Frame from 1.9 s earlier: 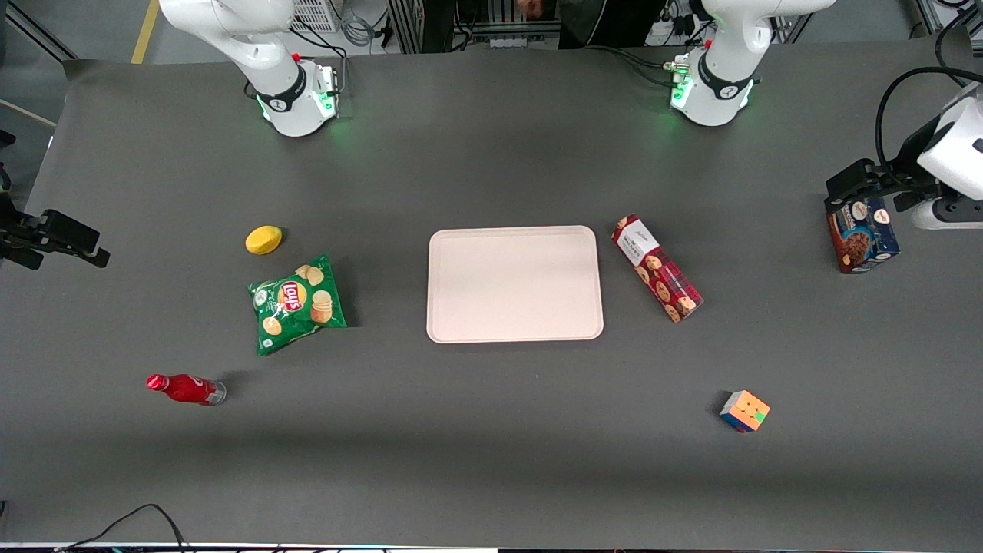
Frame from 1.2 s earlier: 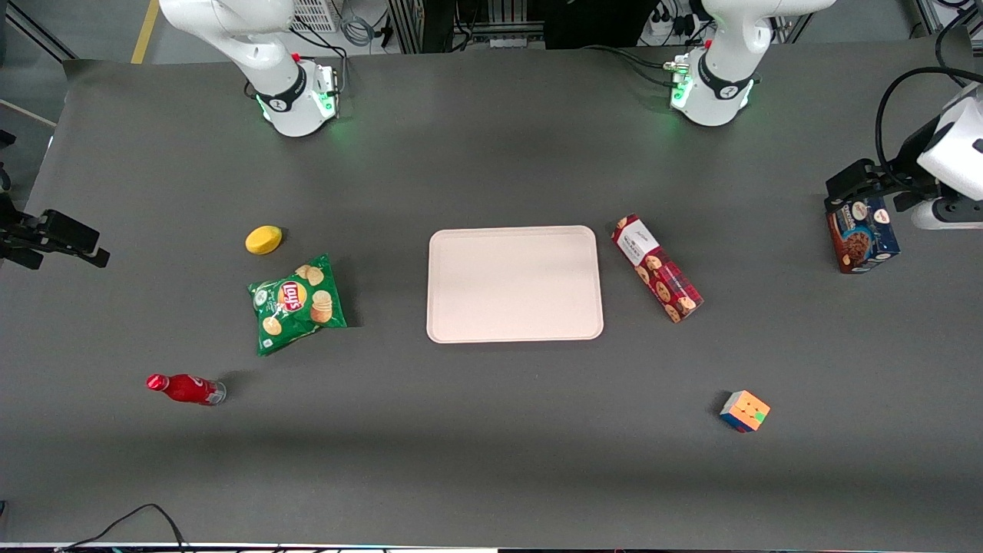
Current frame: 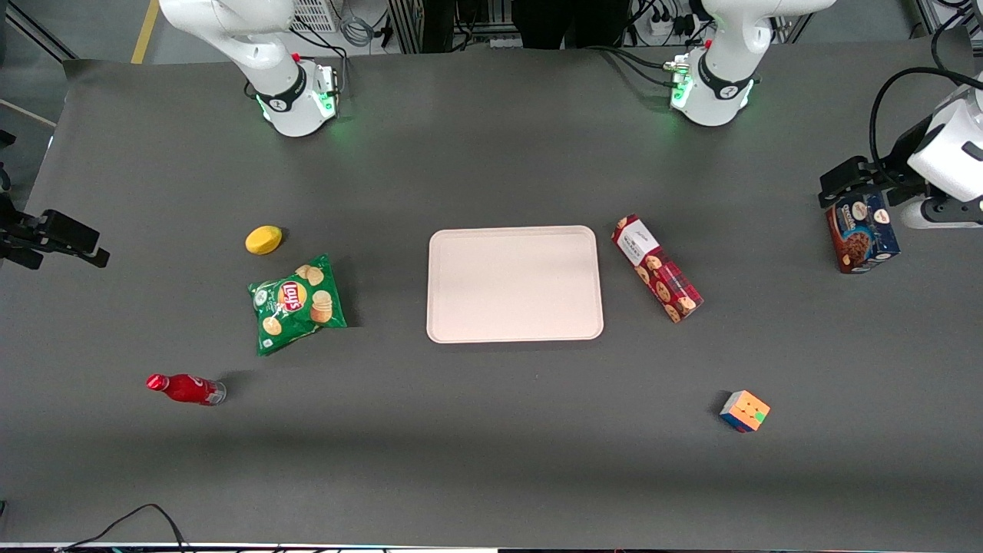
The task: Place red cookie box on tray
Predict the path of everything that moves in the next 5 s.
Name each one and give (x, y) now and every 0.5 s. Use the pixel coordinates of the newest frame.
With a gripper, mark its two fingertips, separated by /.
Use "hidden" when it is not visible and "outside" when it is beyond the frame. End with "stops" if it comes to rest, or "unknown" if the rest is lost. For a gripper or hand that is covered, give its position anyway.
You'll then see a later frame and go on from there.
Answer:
red cookie box: (657, 269) (657, 269) (657, 269) (657, 269) (657, 269) (657, 269) (657, 269) (657, 269) (658, 269) (675, 265) (677, 256)
gripper: (822, 202)/(886, 200) (796, 203)/(856, 195) (733, 216)/(781, 195) (694, 226)/(734, 203) (674, 236)/(709, 215) (653, 247)/(685, 226) (642, 260)/(673, 240) (635, 269)/(665, 250) (638, 269)/(656, 258) (648, 272)/(659, 266) (678, 253)/(690, 246)

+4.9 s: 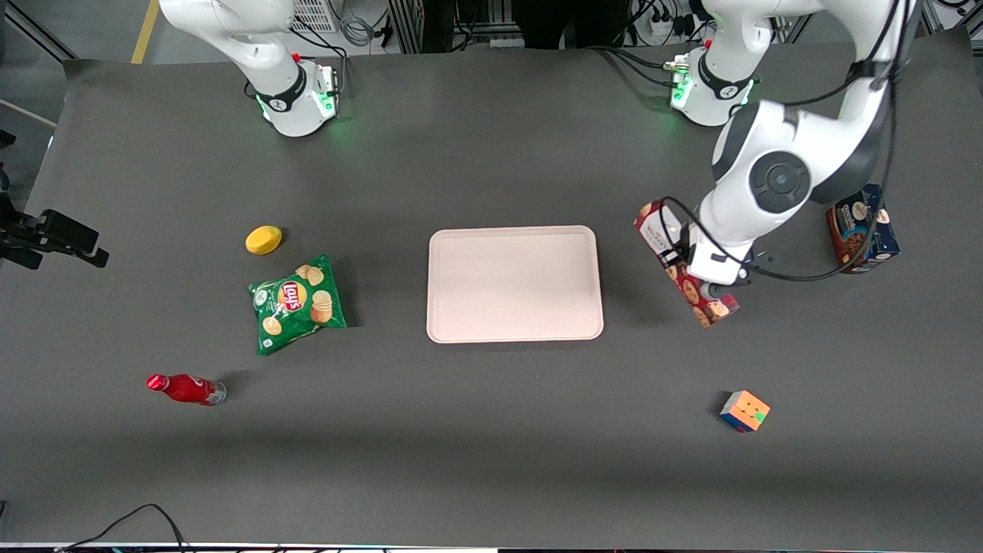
red cookie box: (687, 263) (652, 241) (618, 219) (582, 237) (577, 262) (570, 270) stops
gripper: (669, 261)/(681, 254) (689, 237)/(704, 231) (612, 211)/(628, 211) (573, 228)/(587, 228) (568, 258)/(581, 258) (562, 264)/(574, 263) (563, 267)/(575, 266) (553, 268)/(591, 266) (551, 273)/(592, 270) (576, 237)/(629, 233) (710, 211)/(777, 209)

